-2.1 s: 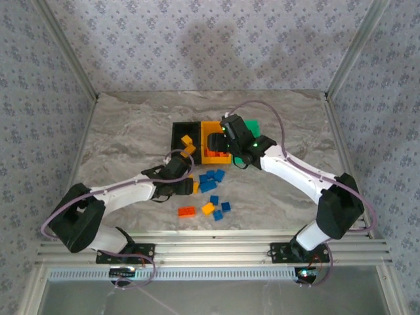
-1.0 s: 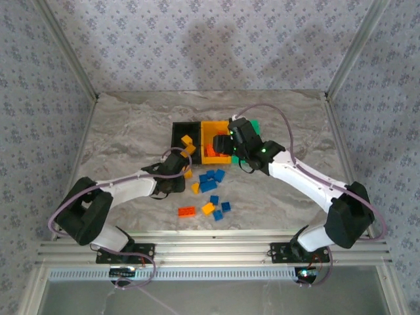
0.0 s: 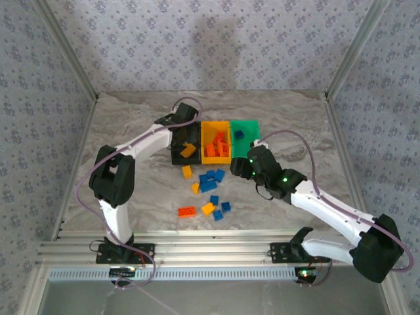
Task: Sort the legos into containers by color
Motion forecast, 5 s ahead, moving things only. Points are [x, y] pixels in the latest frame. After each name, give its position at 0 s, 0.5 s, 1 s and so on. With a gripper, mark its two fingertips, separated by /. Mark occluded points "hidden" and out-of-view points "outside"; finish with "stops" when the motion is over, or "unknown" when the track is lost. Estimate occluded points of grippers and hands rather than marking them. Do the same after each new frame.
small yellow lego: [195, 188] [195, 188] [195, 188] hidden hidden hidden hidden hidden hidden [195, 144] [195, 144]
robot's left gripper: [179, 138]/[192, 136] [176, 151]/[199, 150] [179, 192]/[200, 197] [184, 191]/[199, 195] [188, 184]/[200, 187] [189, 184]/[196, 186] [180, 148]/[186, 148] [179, 137]/[189, 136] [173, 143]/[197, 141] [139, 166]/[161, 157] [137, 167]/[158, 157]
robot's right gripper: [234, 163]/[250, 165] [236, 167]/[251, 169] [236, 168]/[252, 170] [237, 167]/[253, 169] [238, 166]/[254, 169] [239, 166]/[254, 169] [239, 166]/[255, 168] [240, 167]/[256, 170] [224, 180]/[240, 179] [181, 208]/[193, 196] [179, 220]/[188, 205]

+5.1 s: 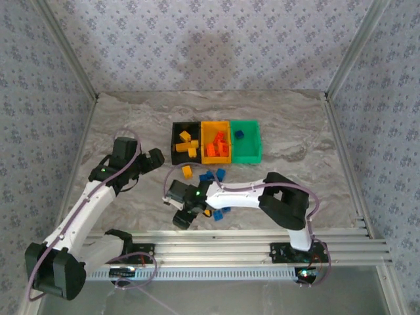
long red lego: hidden hidden [191, 209] hidden hidden hidden [209, 138] stops
robot's left gripper: [137, 167]/[158, 157] [140, 167]/[160, 156] [144, 169]/[164, 159] [156, 178]/[177, 171] [169, 182]/[190, 181] [184, 189]/[203, 191] [213, 190]/[229, 198] [217, 202]/[231, 211] [225, 206]/[237, 214] [226, 206]/[236, 215] [225, 205]/[232, 212]
robot's right gripper: [180, 222]/[189, 207] [187, 216]/[190, 210] [194, 197]/[199, 192] [210, 138]/[216, 137] [208, 133]/[221, 133] [214, 137]/[229, 139] [241, 159]/[257, 163] [260, 163]/[275, 169] [267, 163]/[282, 169] stops

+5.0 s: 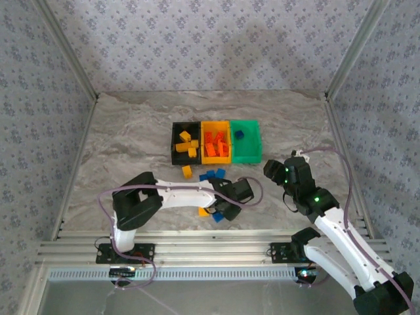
robot's left gripper: [225, 205]/[232, 211] [220, 166]/[228, 169] [240, 135]/[248, 137] [244, 131]/[259, 133] [228, 133]/[250, 136] [182, 171]/[204, 173] [167, 181]/[189, 181] [164, 180]/[186, 178] [163, 181]/[185, 180] [163, 186]/[185, 185] [163, 185]/[185, 184]
robot's right gripper: [270, 164]/[284, 171] [270, 165]/[284, 173] [267, 167]/[282, 174] [265, 170]/[279, 177] [257, 171]/[272, 177] [217, 196]/[233, 192] [211, 218]/[225, 209] [216, 217]/[221, 214] [229, 173]/[236, 172] [239, 138]/[246, 139] [225, 143]/[241, 144]

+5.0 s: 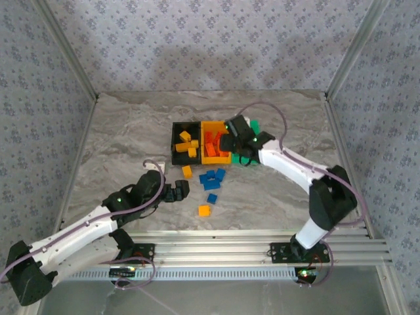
small blue lego: [212, 198] [212, 198] hidden hidden hidden hidden hidden [238, 146] stops
robot's right gripper: [225, 142]/[241, 144] [207, 188]/[224, 186] [212, 197]/[225, 195] [225, 198]/[231, 198] [242, 154]/[249, 156] [238, 135]/[250, 138] [220, 152]/[236, 153] [208, 180]/[225, 178] [213, 180]/[230, 181] [225, 188]/[247, 189] [221, 192]/[241, 190]

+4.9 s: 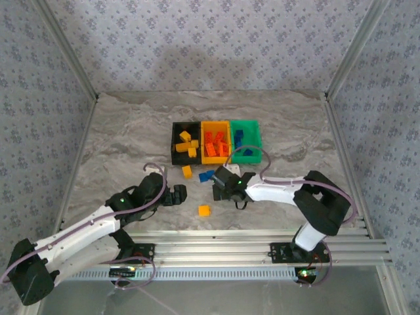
robot's left gripper: [160, 191]/[182, 189] [160, 191]/[182, 190] [161, 190]/[183, 188] [162, 189]/[184, 188] [164, 190]/[187, 191] [189, 204]/[209, 214] [196, 207]/[212, 216] [199, 208]/[208, 213] [179, 154]/[190, 154] [181, 135]/[191, 134] [179, 133]/[199, 131]
robot's right gripper: [220, 192]/[241, 190] [224, 192]/[238, 190] [233, 156]/[248, 158] [238, 132]/[251, 138] [235, 127]/[252, 138] [235, 150]/[254, 159] [243, 149]/[262, 157] [246, 151]/[265, 160] [246, 157]/[266, 165] [245, 161]/[264, 168] [230, 168]/[249, 172]

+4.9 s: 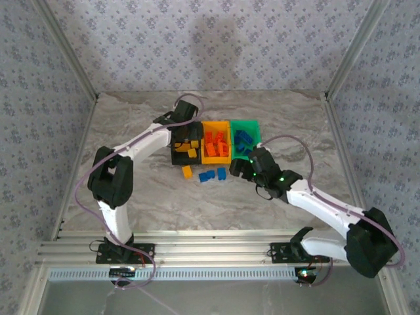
small blue lego: [222, 173] [222, 173] [222, 173] hidden hidden [241, 142] hidden hidden [242, 144] stops
robot's left gripper: [179, 133]/[198, 132] [176, 150]/[198, 148] [163, 174]/[185, 171] [160, 177]/[182, 173] [158, 185]/[180, 182] [155, 189]/[177, 185] [159, 186]/[180, 183] [177, 171]/[194, 170] [182, 172]/[189, 172] [177, 166]/[184, 166] [180, 136]/[186, 135]
robot's right gripper: [234, 165]/[254, 170] [218, 169]/[234, 170] [215, 169]/[227, 170] [220, 172]/[227, 172] [231, 154]/[237, 155] [238, 131]/[251, 135] [217, 145]/[235, 145] [224, 156]/[242, 158] [231, 159]/[249, 161] [233, 163]/[251, 165] [231, 168]/[249, 170]

